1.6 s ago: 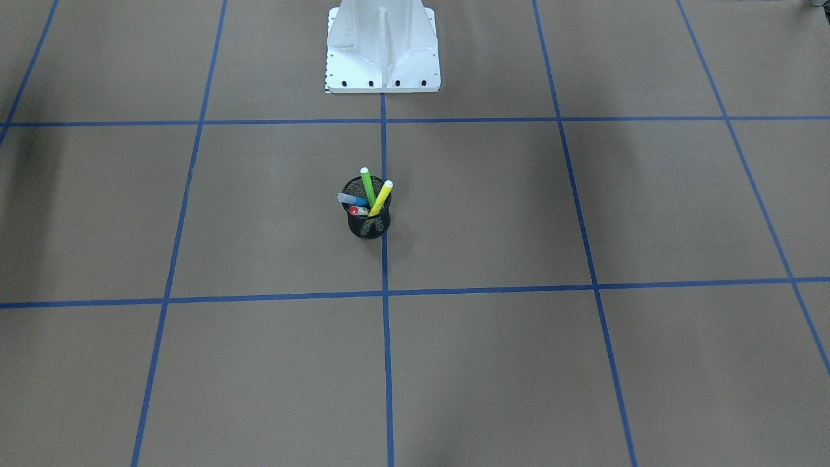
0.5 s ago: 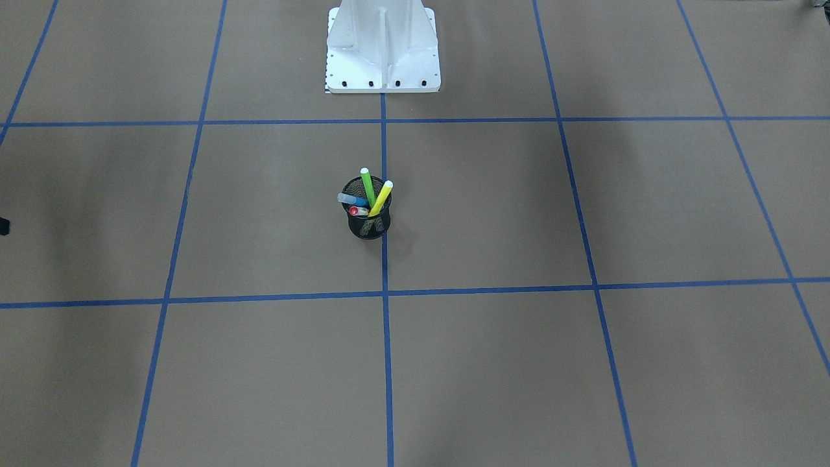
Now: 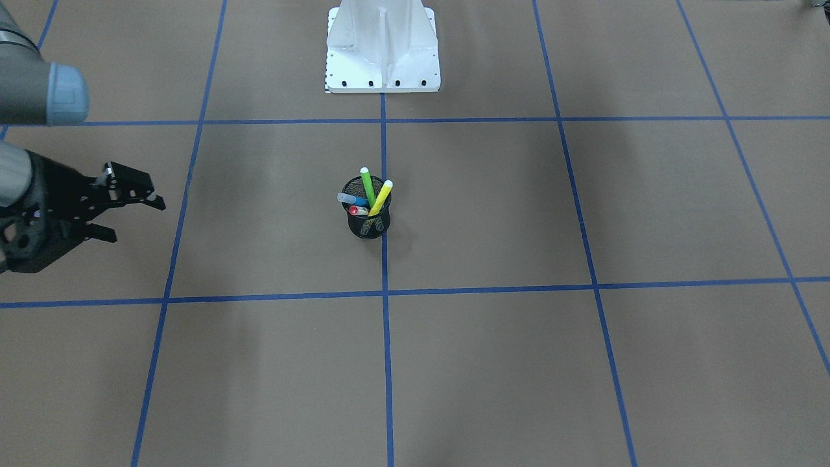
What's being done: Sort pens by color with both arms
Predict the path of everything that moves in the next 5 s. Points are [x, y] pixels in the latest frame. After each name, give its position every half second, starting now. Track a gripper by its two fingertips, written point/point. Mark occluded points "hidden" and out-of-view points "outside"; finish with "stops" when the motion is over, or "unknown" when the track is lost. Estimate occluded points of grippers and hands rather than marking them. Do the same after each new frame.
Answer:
robot's right gripper: [162, 208]/[117, 238] [234, 185]/[193, 216] [293, 176]/[251, 203] [327, 186]/[286, 208] [346, 186]/[305, 203] [357, 186]/[317, 200] [359, 184]/[323, 196] [360, 190]/[331, 199] [361, 198]/[333, 207] [360, 199]/[336, 207] [359, 198]/[340, 205]

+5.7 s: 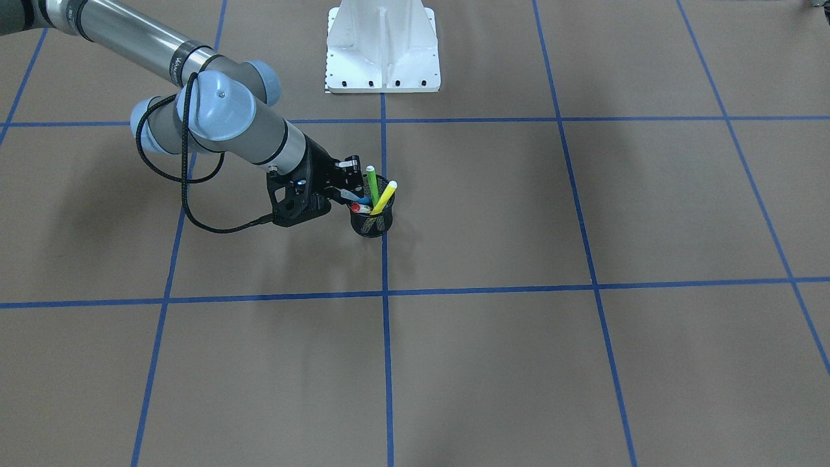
blue pen: [363, 201] [364, 200] [364, 199] [365, 198] [365, 198] [364, 196] [350, 185] [337, 174] [315, 213] [310, 264] [318, 290]
robot's left gripper: outside outside outside outside outside outside outside outside outside outside outside/[813, 137]
robot's right gripper: [362, 194]/[344, 201] [363, 192]/[346, 199] [365, 190]/[346, 198] [366, 188]/[348, 195] [362, 191]/[350, 195] [360, 191]/[353, 194] [351, 175]/[343, 178] [329, 157]/[321, 160] [291, 189]/[282, 192] [299, 246]/[288, 248] [317, 269]/[306, 269]

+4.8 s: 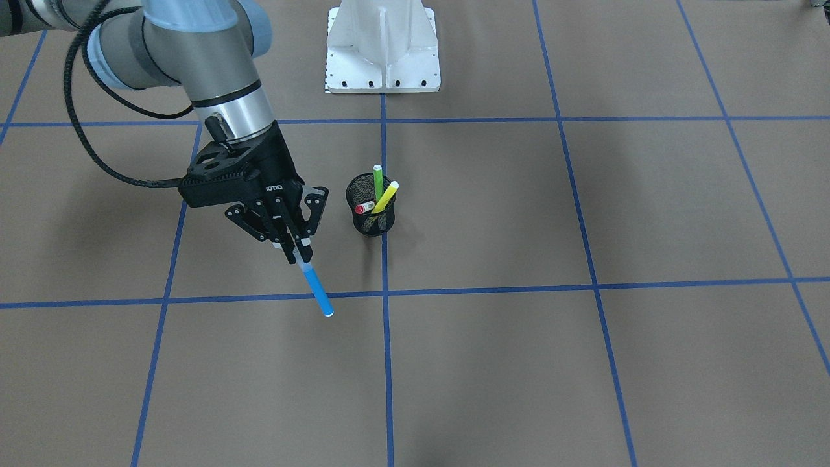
blue pen: [315, 285] [321, 295] [326, 304] [333, 305] [337, 304] stops
robot's left gripper: outside [822, 156]/[791, 142] [804, 163]/[774, 152] [797, 165]/[767, 155] [776, 177]/[741, 168] [669, 201]/[621, 196] [555, 212]/[499, 205] [454, 217]/[392, 208] [404, 222]/[347, 208] [387, 219]/[341, 205] [380, 222]/[344, 209]
robot's right gripper: [309, 261]/[298, 262] [322, 273]/[312, 274] [327, 282]/[317, 283] [335, 285]/[320, 286] [349, 273]/[303, 279] [316, 279]/[260, 289] [273, 283]/[214, 297] [245, 293]/[184, 308] [220, 301]/[159, 315] [215, 305]/[154, 318] [215, 305]/[154, 319]

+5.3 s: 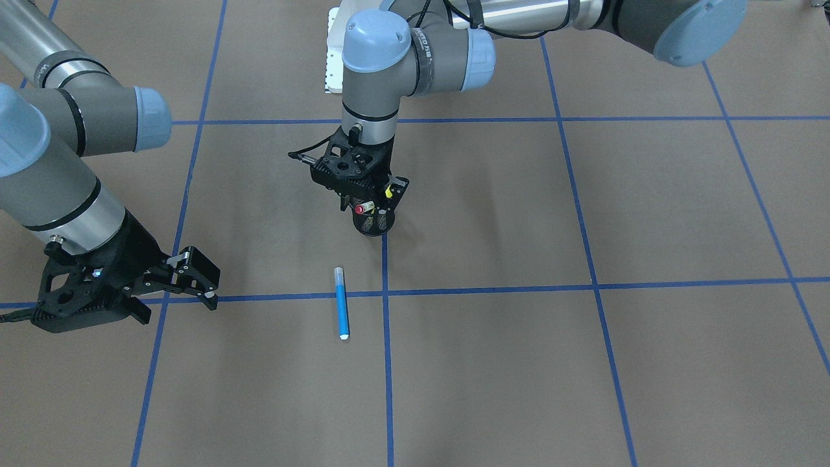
red and white marker: [368, 206] [367, 206] [366, 205] [357, 196] [352, 196] [357, 206] hidden hidden hidden hidden hidden
robot's left gripper: [375, 220]/[345, 208] [371, 216]/[348, 207] [363, 214]/[354, 210] [352, 204]/[343, 200] [342, 202]/[332, 198] [358, 231]/[346, 227] [363, 295]/[352, 291] [358, 305]/[347, 302] [360, 295]/[349, 294] [369, 294]/[359, 294] [367, 292]/[356, 292]

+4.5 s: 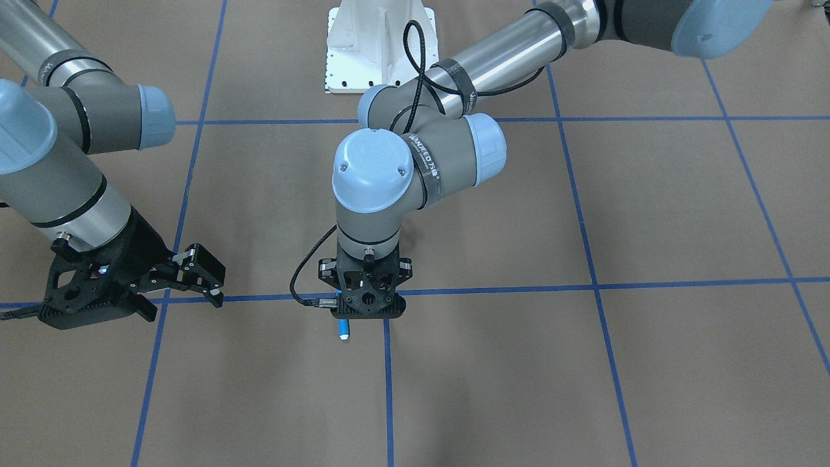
robot's left gripper: [369, 294]/[358, 293] [367, 292]/[357, 292] [364, 288]/[347, 287] [376, 284]/[340, 280] [433, 276]/[397, 270] [513, 260]/[477, 252] [564, 247]/[524, 240] [579, 245]/[539, 238] stops
robot's right gripper: [221, 304]/[159, 317] [223, 303]/[162, 316] [226, 302]/[165, 315] [243, 294]/[185, 303] [293, 249]/[236, 254] [359, 189]/[305, 190] [394, 163]/[345, 166] [399, 169]/[356, 172] [397, 177]/[361, 179] [394, 176]/[360, 179] [390, 176]/[360, 179]

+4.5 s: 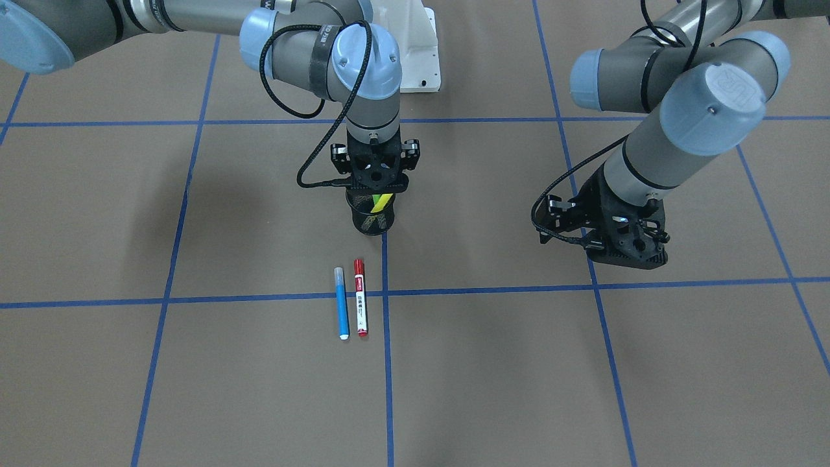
green pen: [376, 196] [377, 196] [377, 196] [378, 195] [378, 193] [375, 181] [366, 152] [363, 140] [382, 197] [394, 256] [391, 305]
robot's right gripper: [394, 176]/[360, 178] [390, 176]/[360, 179] [385, 176]/[366, 178] [386, 174]/[366, 176] [380, 173]/[370, 174] [381, 167]/[372, 169] [371, 129]/[361, 130] [358, 98]/[347, 99] [377, 154]/[366, 155] [401, 233]/[390, 235] [390, 282]/[380, 283]

